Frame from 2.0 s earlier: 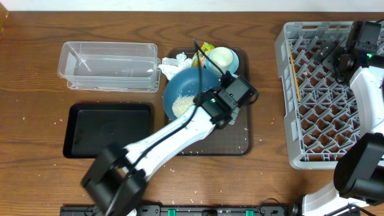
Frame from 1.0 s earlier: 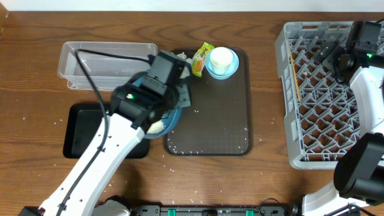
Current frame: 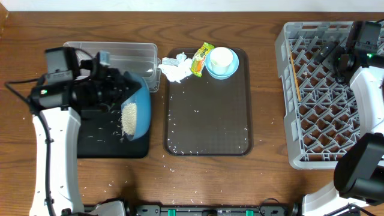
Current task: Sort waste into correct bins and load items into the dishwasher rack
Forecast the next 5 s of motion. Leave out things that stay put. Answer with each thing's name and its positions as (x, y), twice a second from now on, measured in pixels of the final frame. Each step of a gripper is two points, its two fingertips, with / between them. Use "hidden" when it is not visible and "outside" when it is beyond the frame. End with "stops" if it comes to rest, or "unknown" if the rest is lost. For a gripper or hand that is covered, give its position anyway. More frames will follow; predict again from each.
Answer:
large blue plate: (136, 107) (127, 109) (117, 109) (108, 111) (105, 111) (105, 108) (137, 100) (196, 103) (212, 118) stops
pile of white rice: (129, 119) (118, 128) (116, 135) (119, 135) (119, 134) (119, 133) (119, 132) hidden (119, 132) stops
left gripper: (135, 87)/(141, 85) (120, 91)/(125, 88) (103, 94)/(106, 90) (88, 98)/(91, 93) (85, 97)/(88, 92) (87, 96)/(90, 91) (130, 96)/(134, 92) (207, 110)/(213, 108) (229, 128)/(236, 128) (217, 119)/(229, 115) (185, 70)/(201, 75)

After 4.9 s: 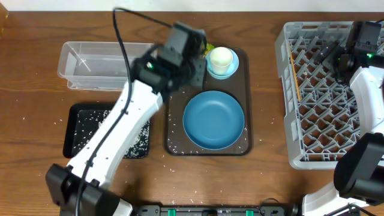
crumpled white napkin: hidden (176, 68) (176, 68) (176, 68) hidden hidden hidden (157, 50) (126, 56) (115, 66) (118, 72)
yellow snack wrapper: (201, 59) (201, 59) (202, 59) (202, 58) (202, 56) (202, 54) (184, 40) (167, 26) (125, 30) (112, 46) (119, 56)
left gripper: (185, 72)/(200, 77) (186, 63)/(203, 67) (189, 64)/(204, 68) (192, 65)/(203, 68) (194, 64)/(202, 67) (196, 63)/(200, 65) (179, 51)/(183, 53) (162, 38)/(166, 40) (121, 39)/(125, 38) (102, 50)/(106, 39) (113, 60)/(119, 43)

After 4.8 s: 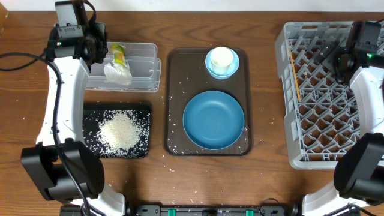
yellow snack wrapper: (119, 56) hidden hidden hidden (142, 61) stops
left gripper: (101, 58)/(106, 40) (138, 66)/(144, 49) (174, 75)/(181, 59) (198, 83)/(207, 74) (204, 90)/(218, 94) (159, 74)/(171, 82) (107, 56)/(116, 71) (98, 57)/(107, 71) stops
right gripper: (316, 61)/(337, 80) (316, 61)/(337, 80) (316, 61)/(337, 80) (316, 61)/(337, 80) (316, 61)/(337, 80) (316, 61)/(337, 80) (315, 61)/(337, 80) (276, 61)/(301, 73) (213, 62)/(244, 60) (204, 61)/(233, 57) (203, 60)/(230, 56)

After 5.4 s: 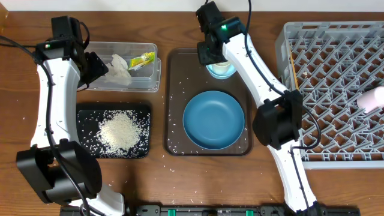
white cup: (221, 59) (221, 59) (222, 60) (235, 50) (288, 33) (360, 28) (360, 27) (358, 30) (362, 33) (358, 36) (358, 42)
right gripper: (203, 63)/(230, 59) (202, 65)/(229, 61) (204, 67)/(229, 61) (219, 55)/(242, 51) (280, 32)/(298, 35) (362, 22)/(372, 37) (365, 23)/(372, 39) (364, 26)/(369, 44) (370, 31)/(371, 48) (367, 37)/(367, 51) outside

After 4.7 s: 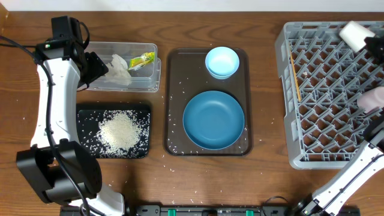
white cup: (356, 37) (360, 46) (363, 55) (364, 56) (364, 56) (364, 56) (364, 56) (364, 56) hidden (364, 56) (364, 56)
small light blue bowl: (222, 63) (222, 63) (222, 63) (222, 63) (222, 63) (222, 63) (222, 63) (222, 65) (301, 35) (371, 34) (383, 46)
right gripper: (366, 39)/(365, 52) outside outside (296, 23)/(315, 32) (239, 45)/(261, 46) (191, 73)/(212, 68) (193, 75)/(211, 70) (197, 75)/(210, 71) (282, 35)/(294, 33) outside outside

